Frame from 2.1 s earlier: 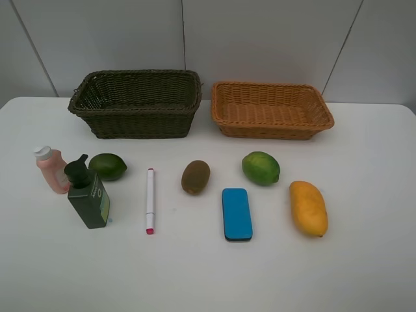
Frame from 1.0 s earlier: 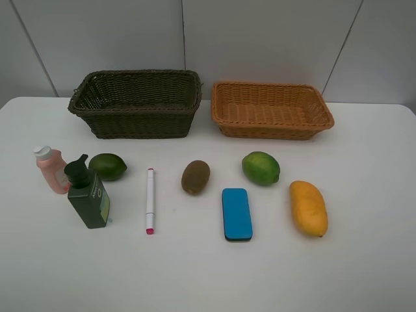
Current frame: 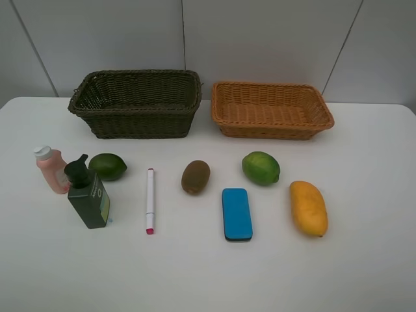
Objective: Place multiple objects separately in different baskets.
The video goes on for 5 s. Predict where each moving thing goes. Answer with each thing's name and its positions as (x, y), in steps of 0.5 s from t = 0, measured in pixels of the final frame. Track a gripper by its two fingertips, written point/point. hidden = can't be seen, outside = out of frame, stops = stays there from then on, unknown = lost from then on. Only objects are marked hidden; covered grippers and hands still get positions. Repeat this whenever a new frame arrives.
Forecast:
black robot gripper: outside outside outside outside outside (364, 135)/(412, 142) (321, 163)/(367, 169) (298, 184)/(340, 188) (294, 196)/(335, 199) stops

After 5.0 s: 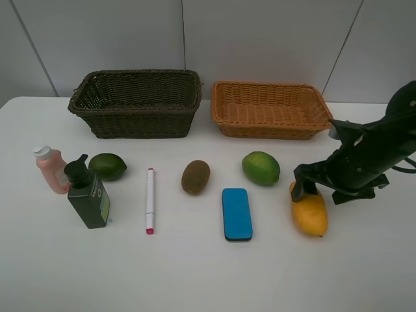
yellow mango: (309, 208) (309, 208) (311, 211) (312, 211) (310, 193) (305, 140) (301, 92) (299, 90) (298, 92) (297, 97) (296, 102)
black robot gripper: (293, 198)/(334, 201) (290, 204)/(328, 206) (291, 211)/(326, 210) (292, 212)/(326, 211) (290, 195)/(325, 193) (286, 146)/(320, 141) (284, 98)/(315, 93) (284, 97)/(312, 93) (285, 99)/(310, 96) (284, 101)/(311, 97) (283, 104)/(312, 97)

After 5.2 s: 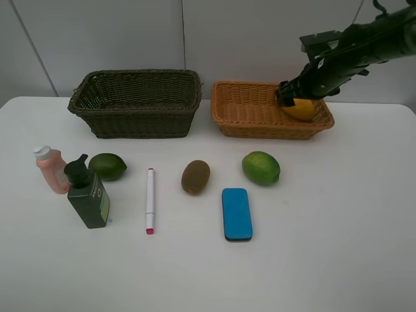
bright green lime: (261, 168) (261, 168) (261, 168) (261, 168) (261, 168) (261, 169) (261, 169) (262, 169) (265, 161) (274, 120) (273, 84)
black robot gripper: (282, 105)/(312, 97) (275, 103)/(306, 94) (263, 125)/(293, 110) (253, 155)/(279, 138) (249, 173)/(271, 159) (249, 177)/(270, 162) (248, 181)/(269, 165) (249, 181)/(270, 165) (253, 174)/(274, 158) (260, 134)/(282, 117) (258, 97)/(282, 83)

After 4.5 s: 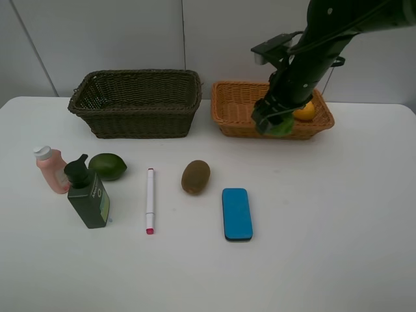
bright green lime: (274, 118) (273, 83) (287, 87) (281, 99) (283, 99) (247, 106) stops
black robot gripper: (260, 132)/(282, 115) (258, 95)/(282, 81) (272, 99)/(294, 86) (266, 109)/(288, 98) (268, 108)/(290, 97) (268, 111)/(296, 98) (259, 117)/(293, 109) (247, 133)/(287, 128) (233, 165)/(275, 160) (219, 197)/(263, 192) (212, 215)/(257, 211)

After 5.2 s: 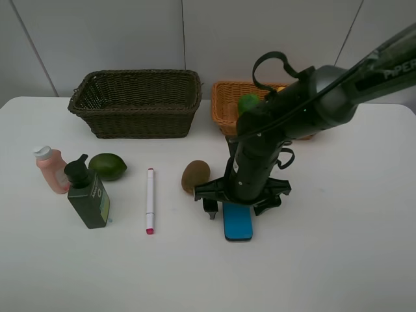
blue board eraser: (237, 214) (237, 214) (237, 214) (237, 209) (238, 204) (235, 192) (209, 131) (181, 89) (163, 70) (165, 64) (168, 74)
black robot gripper: (212, 218)/(256, 214) (214, 218)/(258, 214) (216, 218)/(260, 213) (219, 214)/(258, 208) (221, 209)/(255, 203) (220, 197)/(249, 191) (194, 133)/(223, 129) (166, 90)/(195, 86) (150, 75)/(177, 71) (154, 72)/(178, 69) (157, 71)/(185, 66)

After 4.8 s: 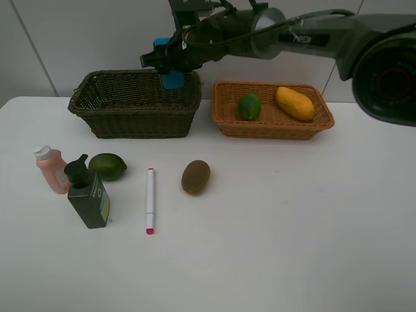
blue board eraser: (169, 64) (166, 85) (163, 105) (162, 111) stops
black robot gripper: (159, 72)/(182, 69) (156, 69)/(188, 64) (153, 66)/(193, 58) (171, 70)/(219, 66) (182, 103)/(233, 105) (177, 141)/(224, 149) (173, 169)/(216, 178) (175, 177)/(217, 186) (174, 181)/(216, 190) (177, 181)/(212, 189) (181, 181)/(209, 189)

